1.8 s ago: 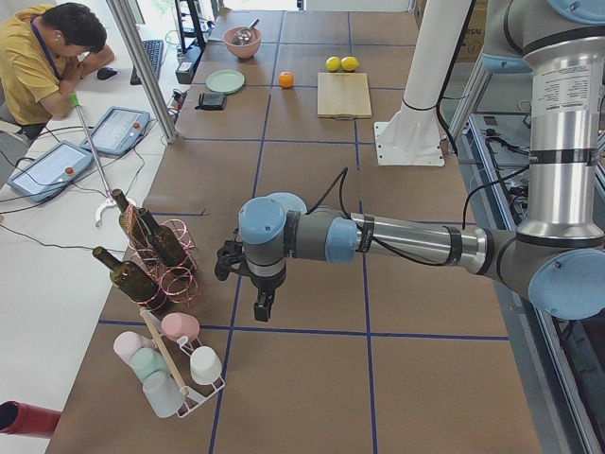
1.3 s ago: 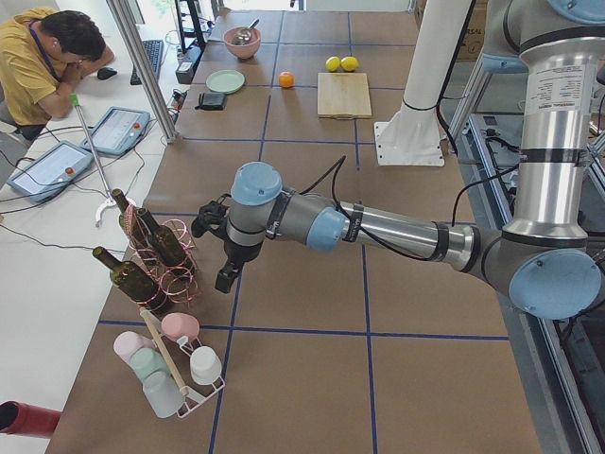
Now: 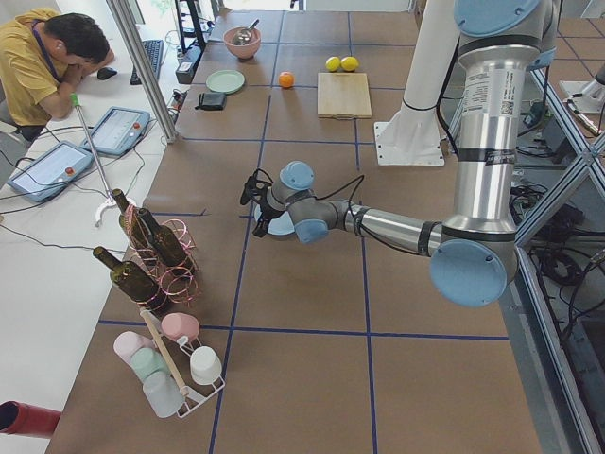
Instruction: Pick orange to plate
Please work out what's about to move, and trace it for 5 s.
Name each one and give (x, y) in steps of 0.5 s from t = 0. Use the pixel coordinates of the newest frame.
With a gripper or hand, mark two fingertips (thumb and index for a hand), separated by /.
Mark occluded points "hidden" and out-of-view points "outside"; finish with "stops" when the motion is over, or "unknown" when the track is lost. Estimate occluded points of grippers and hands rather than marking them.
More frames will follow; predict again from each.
light blue plate: (281, 214) (281, 214) (281, 214) (281, 202) (282, 178) (282, 154) (283, 139) (285, 138) stops
robot's left gripper: (255, 234)/(263, 213) (267, 238)/(270, 224) (274, 239)/(277, 228) (277, 231)/(277, 231) (274, 202)/(274, 202) (272, 162)/(272, 161) (286, 153)/(286, 153) (287, 154)/(287, 151) (263, 164)/(272, 147) (231, 231)/(248, 211) (238, 321)/(255, 290)
robot's right gripper: (292, 16)/(288, 8) (293, 16)/(289, 8) (293, 16)/(290, 9) (294, 16)/(290, 9) (294, 16)/(290, 9) (294, 16)/(291, 9) (295, 17)/(291, 9) (295, 17)/(291, 9) (290, 15)/(287, 8) (283, 20)/(280, 13) (281, 36)/(278, 29)

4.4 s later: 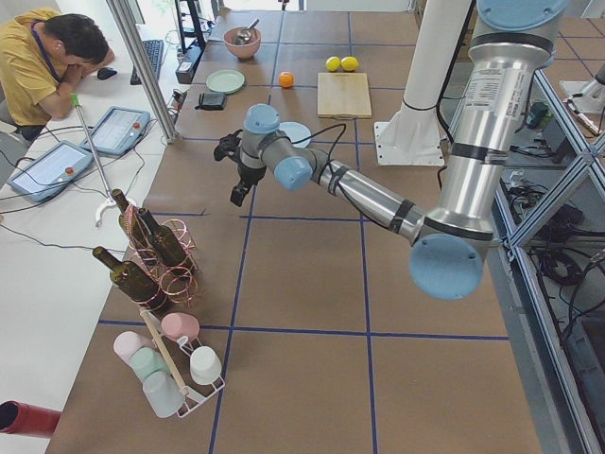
orange: (285, 79) (285, 79) (285, 79) (285, 79) (285, 79) (285, 79) (284, 83) (284, 90) (285, 106) (286, 121) (287, 134)
human hand on the left: (74, 66)/(81, 64) (74, 66)/(81, 64) (74, 66)/(81, 64) (74, 66)/(81, 64) (74, 66)/(81, 64) (74, 66)/(81, 64) (73, 65)/(81, 64) (71, 60)/(80, 61) (65, 49)/(73, 48) (58, 38)/(66, 35) (53, 28)/(61, 24)
robot's left gripper: (238, 204)/(253, 185) (227, 297)/(246, 270) (261, 348)/(273, 313) stops
robot's right gripper: (284, 18)/(281, 10) (282, 30)/(278, 23) (283, 55)/(281, 46) (286, 77)/(283, 68) (288, 86)/(286, 76) (286, 94)/(284, 83) (285, 93)/(283, 84) (282, 108)/(281, 99) (279, 139)/(281, 128) (284, 147)/(286, 135) (285, 147)/(287, 133)

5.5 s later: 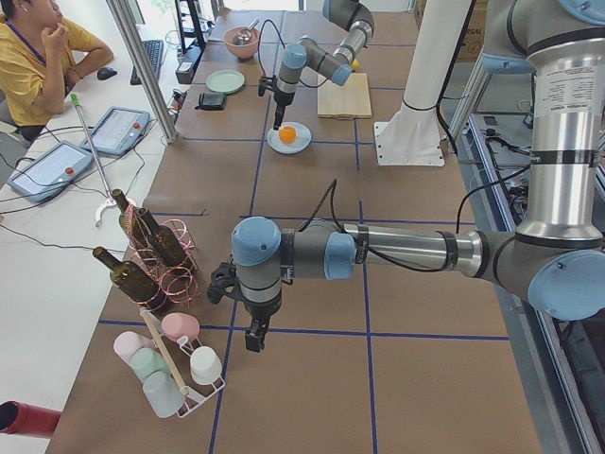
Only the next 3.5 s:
human hand on the left: (55, 28)/(62, 24) (56, 30)/(64, 26) (58, 35)/(67, 33) (63, 47)/(71, 46) (67, 59)/(76, 60) stops
robot's left gripper: (260, 346)/(272, 312) (261, 348)/(273, 313) (264, 341)/(276, 306) (266, 335)/(277, 301) stops
robot's right gripper: (276, 132)/(279, 118) (266, 74)/(264, 62) (275, 29)/(270, 19) (296, 17)/(294, 8) (307, 15)/(306, 8) stops

